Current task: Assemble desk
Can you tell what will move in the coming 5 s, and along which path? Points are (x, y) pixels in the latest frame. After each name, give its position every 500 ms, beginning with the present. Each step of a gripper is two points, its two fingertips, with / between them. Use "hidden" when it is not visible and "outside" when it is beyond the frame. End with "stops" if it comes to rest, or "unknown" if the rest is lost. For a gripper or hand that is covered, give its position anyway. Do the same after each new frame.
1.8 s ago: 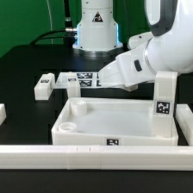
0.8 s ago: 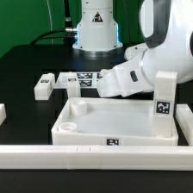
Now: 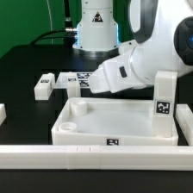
white desk leg: (114, 75) (107, 62) (103, 56) (97, 52) (96, 53) (97, 52) (91, 56) (75, 56) (75, 62) (72, 74) (69, 79)
gripper: (115, 81)/(125, 78) (105, 59)/(116, 56) (102, 59)/(113, 56) (94, 51)/(107, 49) (91, 43)/(106, 41) (88, 45)/(103, 43) (81, 39)/(98, 37) (65, 35)/(83, 34) (65, 38)/(82, 37) (61, 50)/(80, 49) (56, 56)/(75, 55)

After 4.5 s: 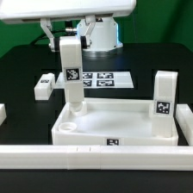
white desk leg: (72, 74) (69, 79) (66, 83) (63, 89) (63, 94) (62, 97) (61, 98) (58, 99) stops
white desk top: (115, 122) (115, 122) (115, 122) (115, 122) (115, 122) (114, 122) (109, 122) (106, 121) stops
white desk leg: (164, 105) (164, 105) (164, 105) (164, 105) (164, 105) (161, 106) (157, 104) (154, 103) stops
gripper: (61, 50)/(80, 49) (56, 56)/(75, 55) (48, 60)/(68, 59) (52, 65)/(71, 64) (52, 70)/(71, 69) (52, 75)/(71, 74) (51, 76)/(70, 76) (43, 75)/(75, 76) (38, 74)/(79, 76) (32, 59)/(74, 59) (40, 67)/(80, 64)

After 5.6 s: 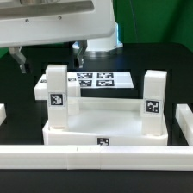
white desk leg: (57, 99) (56, 98) (55, 98) (55, 98) (58, 99) (64, 100) (71, 101) (72, 101) stops
white desk top: (106, 121) (105, 121) (105, 121) (103, 121) (107, 121) (110, 119) (112, 117) stops
white desk leg: (154, 103) (153, 103) (153, 103) (151, 103) (155, 102) (160, 98) (162, 92) (162, 91) stops
gripper: (32, 71)/(73, 67) (33, 79)/(75, 77) (38, 81)/(65, 79) (44, 81)/(62, 80) (46, 80)/(63, 82) (51, 80)/(62, 84) (60, 81)/(62, 87) (61, 79)/(71, 89) (56, 81)/(88, 86) (52, 85)/(92, 84) (61, 85)/(82, 84)

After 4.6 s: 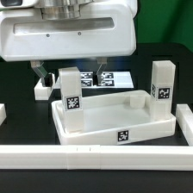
white desk leg: (72, 101) (73, 101) (75, 101) (76, 102) (79, 103) (83, 104) (87, 104) stops
white desk top: (112, 117) (113, 117) (114, 117) (115, 116) (116, 116) stops
white desk leg: (162, 91) (163, 91) (164, 90) (165, 90) (166, 89) (168, 87) stops
gripper: (52, 85)/(92, 84) (61, 85)/(81, 84) (62, 85)/(80, 85) (69, 84)/(81, 88) (76, 84)/(80, 90) (81, 85)/(81, 91) (77, 83)/(87, 94) (74, 85)/(104, 92) (67, 87)/(106, 89) (75, 88)/(100, 89) (78, 88)/(96, 89)

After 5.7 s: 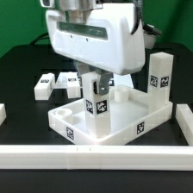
white desk leg: (97, 105) (102, 106) (106, 106) (106, 106) (106, 106) (106, 106) (106, 106) (106, 106) (98, 106) (87, 106) (85, 106)
white desk top: (110, 115) (107, 115) (104, 115) (104, 115) (104, 115) (105, 115) (109, 115) (113, 115) (116, 116) (118, 118) (118, 119)
white desk leg: (160, 81) (153, 79) (149, 78) (149, 78) (149, 78) (150, 78) (156, 79) (162, 81) (166, 84) (170, 90) (170, 91)
gripper: (88, 87)/(98, 92) (96, 87)/(104, 94) (93, 86)/(120, 95) (86, 89)/(126, 92) (83, 88)/(126, 88) (95, 89)/(113, 89) (96, 88)/(113, 90) (100, 87)/(113, 92) (92, 86)/(98, 92) (84, 85)/(87, 91) (95, 68)/(106, 79)

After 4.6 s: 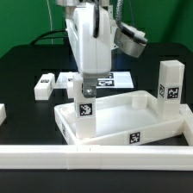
white desk leg: (85, 106) (85, 106) (85, 106) (85, 106) (85, 106) (85, 107) (84, 107) (83, 108) (81, 107) (81, 105) (95, 104)
white desk top: (118, 119) (118, 119) (118, 119) (118, 119) (118, 119) (118, 119) (119, 120) (120, 121) (114, 119) (107, 116) (105, 114)
white desk leg: (170, 91) (170, 91) (170, 91) (170, 91) (170, 91) (171, 91) (171, 93) (172, 94) (166, 91) (158, 86) (152, 79)
gripper: (84, 83)/(88, 93) (97, 68)/(109, 78) (101, 72)/(115, 82) (104, 79)/(118, 90) (99, 86)/(113, 96) (94, 98)/(107, 110) (91, 101)/(102, 111) (94, 105)/(96, 106) (94, 105)/(95, 106) (74, 102)/(76, 103) (72, 102)/(74, 103)

